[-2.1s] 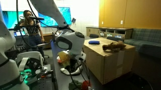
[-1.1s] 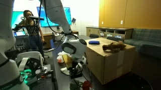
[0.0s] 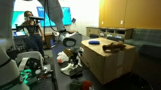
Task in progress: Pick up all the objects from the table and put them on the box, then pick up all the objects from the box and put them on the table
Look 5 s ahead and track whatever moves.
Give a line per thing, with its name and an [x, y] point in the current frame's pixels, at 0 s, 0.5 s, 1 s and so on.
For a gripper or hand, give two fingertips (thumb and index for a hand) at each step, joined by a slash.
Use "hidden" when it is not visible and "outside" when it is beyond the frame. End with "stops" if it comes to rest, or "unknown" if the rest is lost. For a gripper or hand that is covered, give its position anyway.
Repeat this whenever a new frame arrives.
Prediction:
white cloth: [71, 69] [71, 69] [72, 69] [75, 71] [79, 72] [81, 69] [82, 66] [82, 59] [82, 48] [86, 37] [89, 34]
black eraser block: [76, 73] [76, 72] [76, 72] [80, 74] [84, 76] [84, 76] [85, 76] [85, 75] stops
human hand on the left: [28, 19]/[27, 20] [27, 22]/[25, 23] [26, 23]/[24, 24] [26, 22]/[24, 23] [26, 20]/[25, 21] [28, 16]/[27, 16] [30, 12]/[29, 12] [33, 10]/[33, 9] [39, 10]/[40, 9] [44, 12]/[45, 12] [45, 14]/[46, 14]
gripper: [74, 67]/[70, 62] [72, 63]/[67, 60] [74, 68]/[69, 66] [78, 70]/[73, 69] [80, 71]/[78, 71] [81, 69]/[80, 69] [83, 62]/[82, 61] [81, 56]/[80, 56] [83, 43]/[82, 43] [88, 30]/[86, 30] [94, 29]/[92, 29]

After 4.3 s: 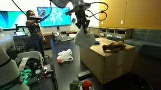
white cloth: [85, 39] [88, 35] [92, 32] [94, 30] [95, 32] [98, 35] [99, 37] [99, 39] stops
human hand on the left: [43, 12]/[44, 11] [45, 13]/[46, 13] [46, 15]/[47, 15] [48, 18]/[49, 17] [49, 20]/[50, 20] [48, 20]/[49, 20] [45, 20]/[46, 20] [39, 20]/[40, 20] [34, 20]/[35, 20] [32, 20]/[33, 20] [32, 21]/[33, 21]
gripper: [86, 33]/[84, 34] [92, 28]/[91, 28] [95, 28]/[94, 28] [94, 25]/[93, 25] [95, 28]/[94, 28] [99, 31]/[98, 31] [101, 31]/[98, 31] [100, 29]/[95, 30] [97, 31]/[92, 33] [97, 38]/[91, 38] [98, 44]/[92, 43]

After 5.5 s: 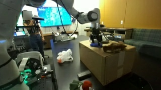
blue sponge: [96, 45] [97, 46] [97, 46] [95, 45] [93, 44] [91, 44] [89, 43] [88, 43] stops
gripper: [99, 46]/[94, 44] [99, 46]/[94, 45] [99, 46]/[94, 44] [98, 46]/[94, 43] [94, 45]/[92, 42] [91, 44]/[90, 42] [89, 42]/[89, 42] [88, 42]/[88, 42] [87, 43]/[87, 42] [86, 44]/[87, 43] [86, 45]/[87, 44]

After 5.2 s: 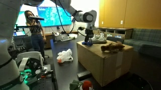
blue sponge: [87, 43] [87, 43] [87, 43] [87, 43] [87, 43] [88, 44] [89, 43] [89, 43] [90, 42] [90, 42] [87, 44]
brown plush toy: [113, 47] [113, 47] [113, 47] [113, 47] [113, 47] [113, 47] [114, 47] [114, 47] [115, 48] stops
human hand on the left: [34, 20]/[35, 20] [34, 20]/[35, 20] [34, 20]/[35, 20] [34, 21]/[35, 20] [34, 21]/[35, 21] [35, 21]/[36, 21] [34, 20]/[36, 20] [34, 20]/[35, 20] [34, 20]/[35, 19] [34, 15]/[33, 14] [29, 10]/[27, 10]
gripper: [86, 45]/[87, 43] [86, 44]/[88, 42] [86, 43]/[87, 41] [86, 43]/[87, 41] [86, 44]/[87, 42] [87, 44]/[88, 42] [87, 45]/[89, 43] [88, 46]/[89, 45] [89, 46]/[89, 46] [88, 46]/[88, 46] [87, 48]/[87, 48]

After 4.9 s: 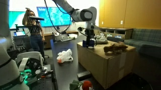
blue sponge: [88, 43] [82, 47] [81, 51] [80, 56] [79, 60] [82, 60] [78, 61] [70, 61] [67, 63] [66, 66] [66, 66]
large cardboard box: [106, 61] [106, 61] [106, 61] [106, 61] [107, 61] [109, 61] stops
human hand on the left: [29, 10]/[27, 10] [26, 10]/[25, 10] [27, 14]/[25, 13] [28, 17]/[26, 17] [29, 20]/[27, 21] [29, 20]/[27, 20] [25, 17]/[23, 18] [23, 18]/[22, 19] [24, 17]/[22, 18] [25, 15]/[24, 15] [28, 19]/[27, 19]
gripper: [87, 48]/[87, 48] [82, 51]/[82, 51] [75, 59]/[74, 58] [78, 64]/[77, 63] [80, 63]/[79, 62] [83, 63]/[82, 62] [80, 64]/[80, 63] [70, 64]/[69, 64] [66, 64]/[65, 63] [66, 64]/[62, 60] [68, 58]/[65, 55]

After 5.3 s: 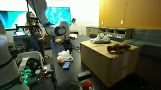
white and orange plastic bag: [65, 56] [65, 56] [65, 56] [65, 56] [65, 57] [65, 57] [67, 58] [72, 57] [74, 56] [74, 55] [75, 52]
human hand on the left: [30, 21]/[28, 21] [33, 21]/[32, 21] [34, 21]/[32, 22] [31, 23]/[30, 23] [30, 24]/[29, 25] [30, 24]/[29, 25] [31, 24]/[29, 25] [31, 21]/[30, 21] [28, 15]/[27, 15] [28, 12]/[26, 11] [28, 8]/[26, 8]
gripper: [71, 54]/[67, 51] [73, 50]/[68, 48] [72, 52]/[66, 50] [70, 53]/[65, 51] [71, 57]/[66, 54] [71, 59]/[67, 57] [72, 60]/[70, 59] [77, 58]/[76, 58] [76, 55]/[76, 55] [76, 53]/[76, 53] [77, 48]/[77, 48]

